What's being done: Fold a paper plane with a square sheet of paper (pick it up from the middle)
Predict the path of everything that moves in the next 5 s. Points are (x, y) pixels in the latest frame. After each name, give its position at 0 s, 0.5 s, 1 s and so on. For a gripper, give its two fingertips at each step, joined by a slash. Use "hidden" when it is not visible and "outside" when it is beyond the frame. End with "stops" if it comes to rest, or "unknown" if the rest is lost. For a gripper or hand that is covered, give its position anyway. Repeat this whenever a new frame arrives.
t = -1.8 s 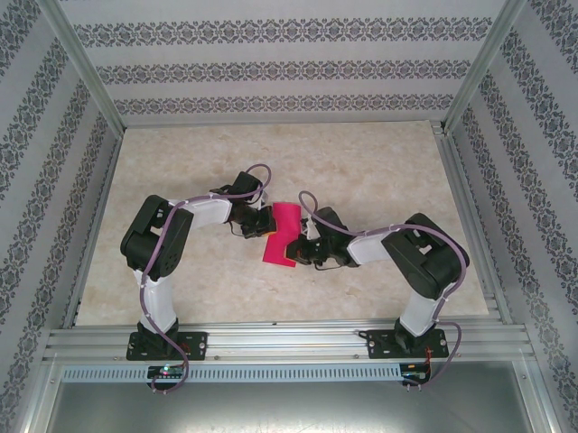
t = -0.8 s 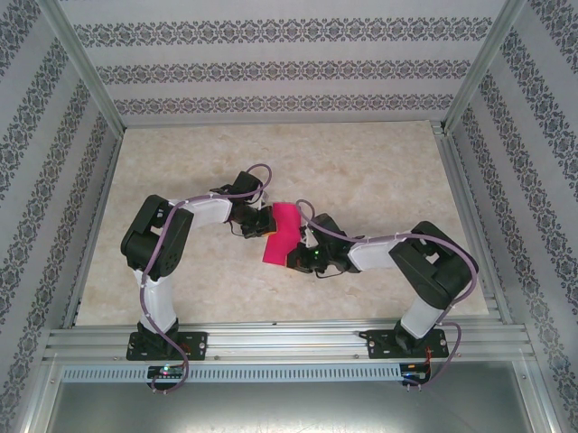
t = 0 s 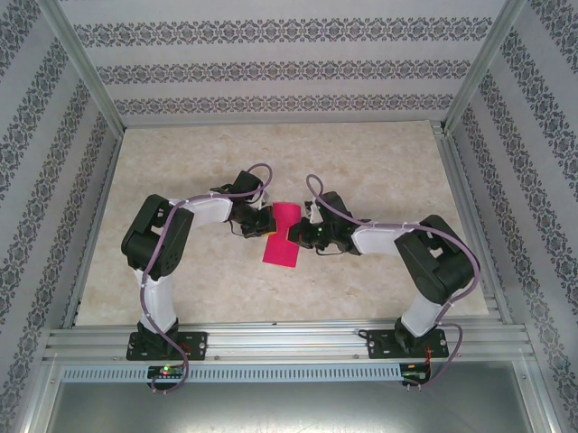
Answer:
robot's left gripper: (275, 233)/(275, 232) (275, 233)/(275, 232) (275, 233)/(275, 232) (275, 233)/(275, 233) (275, 233)/(275, 233) (275, 233)/(275, 233) (275, 233)/(275, 233) (275, 233)/(275, 233) (275, 233)/(275, 233) (274, 231)/(274, 231) (273, 217)/(274, 216)
robot's right gripper: (287, 238)/(288, 238) (291, 247)/(291, 248) (291, 224)/(292, 224) (292, 231)/(293, 231) (293, 215)/(293, 215) (295, 221)/(296, 222) (299, 212)/(300, 212) (299, 209)/(300, 210) (299, 213)/(300, 213) (296, 200)/(297, 200) (294, 231)/(295, 231)

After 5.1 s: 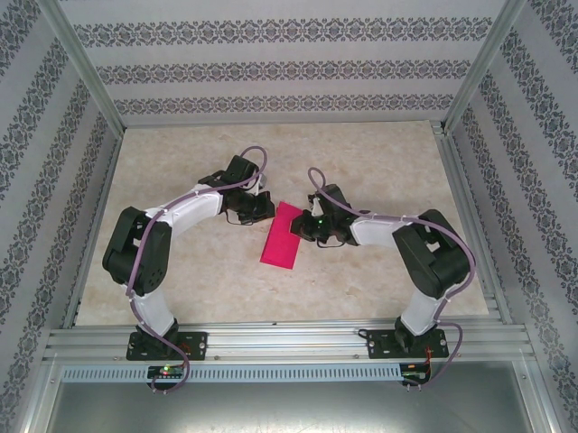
robot's left gripper: (273, 217)/(274, 216) (273, 215)/(274, 215) (277, 226)/(278, 226) (278, 234)/(278, 234) (278, 234)/(278, 234) (278, 234)/(278, 234) (277, 232)/(281, 231) (282, 239)/(284, 238) (280, 242)/(281, 242) stops
robot's right gripper: (291, 230)/(292, 231) (289, 236)/(290, 237) (289, 235)/(290, 235) (289, 235)/(291, 236) (286, 241)/(287, 241) (283, 256)/(284, 256) (282, 259)/(283, 259) (282, 259)/(283, 259) (282, 257)/(283, 257) (284, 264)/(285, 264) (285, 265)/(286, 265)

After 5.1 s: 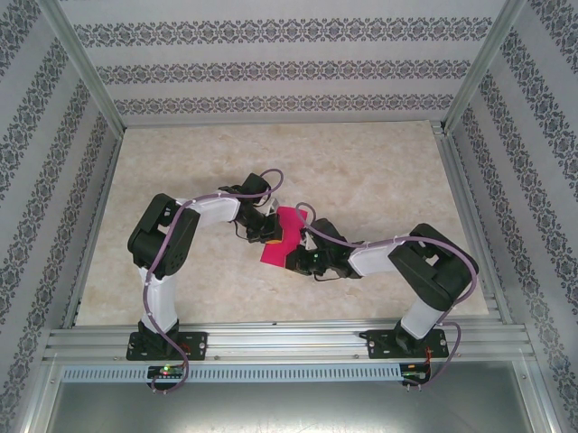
robot's right gripper: (285, 266)/(286, 266) (290, 241)/(291, 241) (288, 246)/(289, 246) (288, 228)/(289, 228) (291, 233)/(292, 233) (296, 217)/(297, 218) (297, 222)/(298, 223) (298, 211)/(299, 211) stops

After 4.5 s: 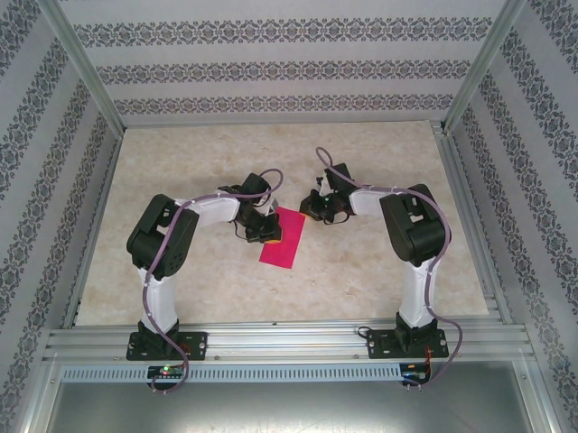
robot's left gripper: (279, 241)/(279, 241) (278, 244)/(281, 243) (260, 224)/(268, 221) (262, 235)/(272, 228) (274, 233)/(279, 228) (276, 238)/(276, 238) (275, 234)/(276, 233) (277, 236)/(282, 233) (282, 233)/(286, 231) stops
robot's right gripper: (300, 212)/(301, 212) (296, 212)/(298, 213) (296, 219)/(302, 222) (294, 237)/(302, 241) (297, 238)/(307, 242) (304, 227)/(324, 234) (320, 225)/(344, 234) (303, 245)/(328, 244) (281, 268)/(305, 255) (265, 273)/(286, 259) (274, 265)/(281, 260)

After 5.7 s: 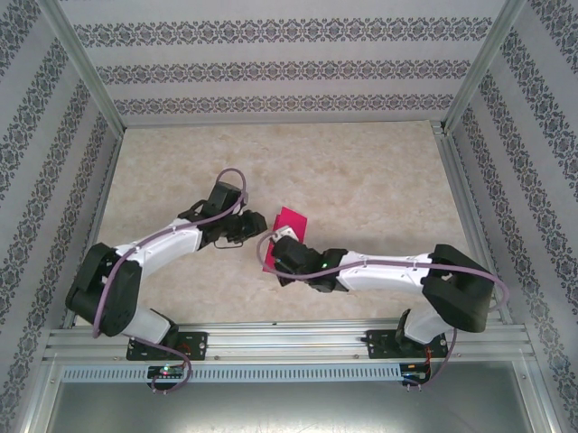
robot's left gripper: (259, 231)/(266, 228) (267, 255)/(273, 253) (267, 265)/(272, 264) (267, 263)/(272, 263) (267, 262)/(272, 261) (267, 262)/(272, 262) (267, 262)/(271, 262) (267, 262)/(271, 262) (267, 262)/(271, 261) (264, 240)/(265, 240) (280, 236)/(280, 236)
robot's right gripper: (281, 261)/(281, 261) (287, 257)/(287, 257) (293, 253)/(293, 253) (296, 250)/(296, 250) stops

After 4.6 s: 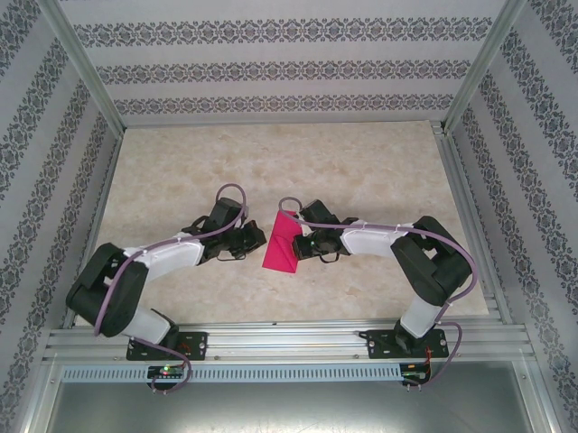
robot's left gripper: (265, 241)/(266, 241) (283, 236)/(283, 236) (284, 242)/(285, 242) (284, 246)/(285, 245) stops
robot's right gripper: (297, 250)/(298, 250) (297, 250)/(298, 249) (297, 249)/(298, 249) (296, 250)/(298, 249) (296, 241)/(299, 241) (284, 259)/(284, 259) (284, 260)/(285, 260) (287, 263)/(288, 264) (288, 263)/(291, 263) (289, 268)/(292, 268) (290, 268)/(293, 269)

